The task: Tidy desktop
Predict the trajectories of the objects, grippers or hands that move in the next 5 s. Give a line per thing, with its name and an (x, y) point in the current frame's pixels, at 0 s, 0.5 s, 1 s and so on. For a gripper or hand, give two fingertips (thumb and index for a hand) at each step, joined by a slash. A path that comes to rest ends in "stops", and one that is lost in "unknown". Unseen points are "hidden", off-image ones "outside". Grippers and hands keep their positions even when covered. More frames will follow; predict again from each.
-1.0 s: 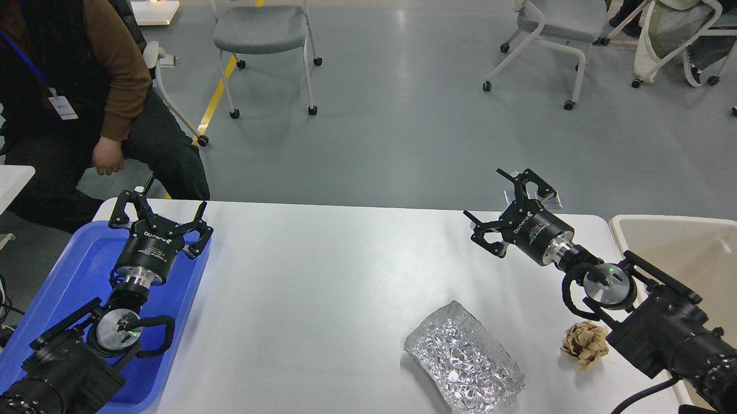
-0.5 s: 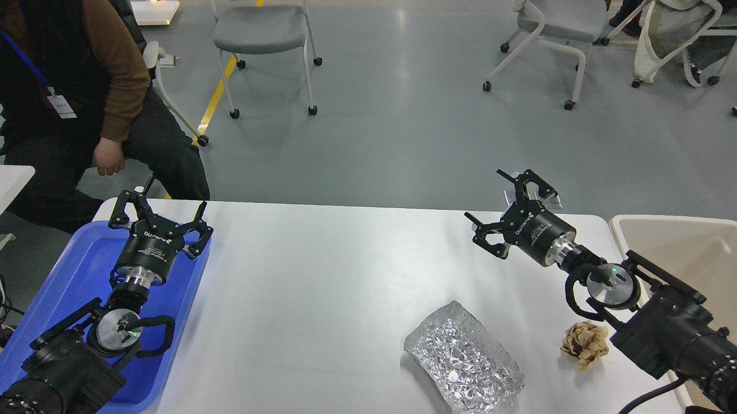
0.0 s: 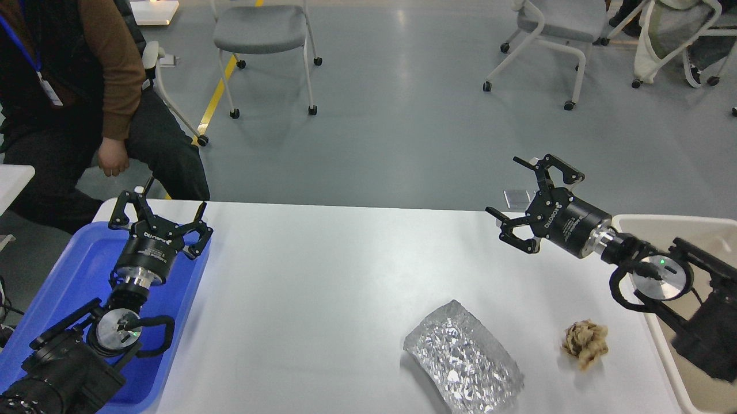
crumpled aluminum foil tray: (464, 359) (464, 359) (464, 359) (464, 359) (464, 359) (464, 359) (464, 359) (464, 359) (466, 358) (476, 355) (492, 336)
human hand: (127, 166)/(116, 175) (119, 146)/(107, 156) (119, 144)/(107, 153) (119, 142)/(106, 151) (120, 142)/(107, 151) (119, 142)/(107, 152) (119, 142)/(107, 152) (119, 145)/(108, 154) (126, 148)/(115, 158) (163, 157)/(155, 168) (189, 151)/(182, 165)
robot's right gripper: (520, 157)/(492, 201) (551, 186)/(547, 236) (544, 278)/(570, 310) (494, 322)/(525, 343) (466, 315)/(498, 330) (458, 304)/(491, 313) (455, 312)/(488, 313) (456, 322)/(486, 320) (472, 328)/(486, 326) (485, 332)/(485, 332) (497, 316)/(497, 316)

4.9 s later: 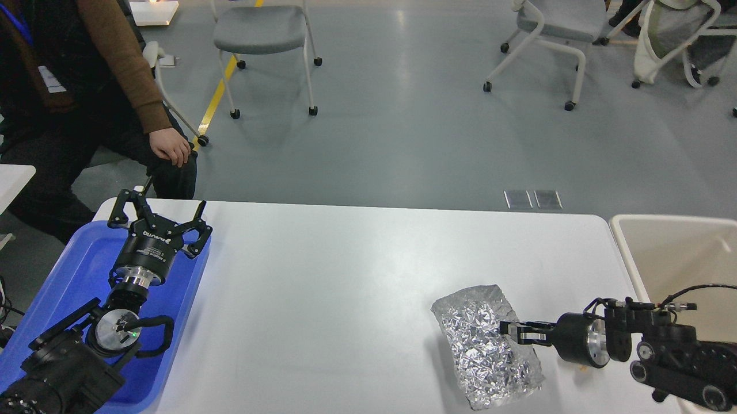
crumpled aluminum foil tray: (487, 346) (527, 268) (654, 171) (713, 196) (724, 254) (718, 302) (679, 342) hidden hidden hidden hidden
robot's right gripper: (495, 321)/(495, 321) (530, 253)/(530, 253) (668, 158)/(668, 158) outside outside outside outside outside (706, 150)/(688, 196) (567, 80)/(539, 129) (483, 126)/(454, 168)

